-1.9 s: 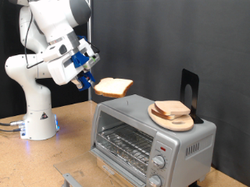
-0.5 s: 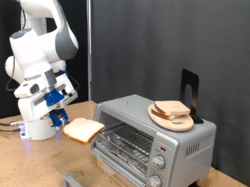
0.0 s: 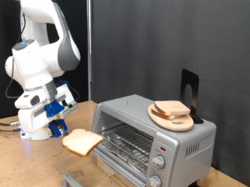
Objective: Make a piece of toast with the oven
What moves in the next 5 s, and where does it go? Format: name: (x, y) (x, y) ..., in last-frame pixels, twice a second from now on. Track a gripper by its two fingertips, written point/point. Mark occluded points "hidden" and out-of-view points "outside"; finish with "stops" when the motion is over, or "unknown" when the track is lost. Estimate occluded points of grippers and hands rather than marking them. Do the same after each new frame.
slice of white bread: (82, 143) (84, 145) (89, 142) (93, 140) (97, 141) (103, 140) (107, 141) (110, 143) (113, 144) (117, 145) (120, 145)
black spatula with blue grip block: (62, 131) (64, 134) (68, 134) (70, 134) (70, 136) (79, 137) (84, 137) (87, 138) (89, 138) (91, 139) (93, 140)
gripper: (53, 133)/(61, 127) (55, 137)/(63, 130) (59, 137)/(63, 130) (61, 139)/(63, 132) (66, 142)/(66, 136) (75, 143)/(72, 138) (80, 142)/(77, 137) (83, 143)/(79, 138) (86, 144)/(82, 139) (87, 144)/(83, 139) (88, 147)/(84, 142)

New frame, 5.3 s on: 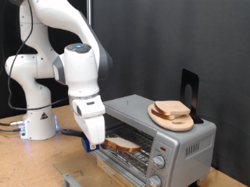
slice of white bread: (122, 145) (128, 143) (128, 144) (125, 145) (125, 144) (126, 143) (129, 142) stops
black spatula with blue grip block: (96, 140) (102, 140) (97, 143) (86, 145) (83, 143) (83, 141) (86, 139) (87, 138) (77, 140) (70, 138) (66, 137)
gripper: (91, 147)/(88, 141) (101, 146)/(97, 140) (94, 149)/(91, 143) (80, 150)/(77, 144) (77, 148)/(74, 141) (83, 146)/(80, 139) (89, 143)/(86, 136) (85, 144)/(82, 138) (74, 146)/(72, 139) (65, 144)/(63, 137) (64, 143)/(63, 136)

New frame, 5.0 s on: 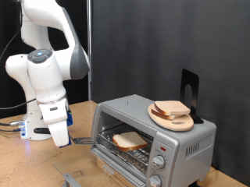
slice of white bread: (130, 141) (130, 141) (131, 141) (135, 140) stops
black spatula with blue grip block: (66, 137) (75, 138) (84, 139) (90, 142) (88, 139) (82, 132) (75, 124) (70, 114) (68, 106) (84, 99) (102, 92)
gripper: (64, 143)/(63, 136) (69, 143)/(68, 136) (81, 145)/(80, 138) (89, 148)/(87, 141) (82, 146)/(80, 139) (69, 143)/(67, 136) (71, 134)/(69, 128) (66, 118)/(64, 113) (65, 110)/(63, 105) (78, 106)/(76, 102) (102, 95)/(98, 92)

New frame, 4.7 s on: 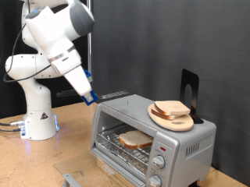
black spatula with blue grip block: (92, 96) (104, 92) (116, 90) (124, 92) (126, 96) (129, 98) (134, 99) stops
gripper: (89, 100)/(87, 97) (102, 96)/(98, 92) (116, 93)/(111, 91) (127, 93)/(121, 90) (126, 100)/(121, 97) (129, 100)/(124, 98) (133, 102)/(123, 96) (134, 99)/(123, 95) (134, 91)/(122, 88) (132, 85)/(120, 82) (125, 80)/(114, 77)

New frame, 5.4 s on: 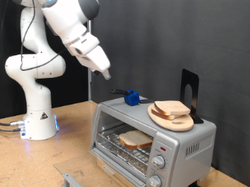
gripper: (107, 78)/(98, 75) (82, 81)/(75, 76) (64, 81)/(60, 76) (61, 80)/(61, 66) (63, 78)/(63, 58) (61, 76)/(61, 53) (49, 80)/(50, 56) (38, 83)/(39, 59) (29, 96)/(39, 75) (7, 102)/(23, 81) (6, 104)/(21, 81)

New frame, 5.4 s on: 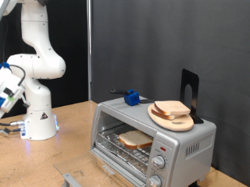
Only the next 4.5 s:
glass oven door with gray handle: (98, 175) (98, 175) (98, 175) (98, 175) (98, 175) (98, 175) (98, 171) (102, 159) (111, 152) (121, 144)
gripper: (10, 130)/(27, 108) (16, 148)/(32, 125) (24, 150)/(37, 127) (27, 167)/(40, 144) (37, 176)/(49, 154) (54, 174)/(65, 152) (68, 157)/(74, 135) (72, 138)/(75, 115) (86, 127)/(90, 104) (101, 125)/(106, 103)

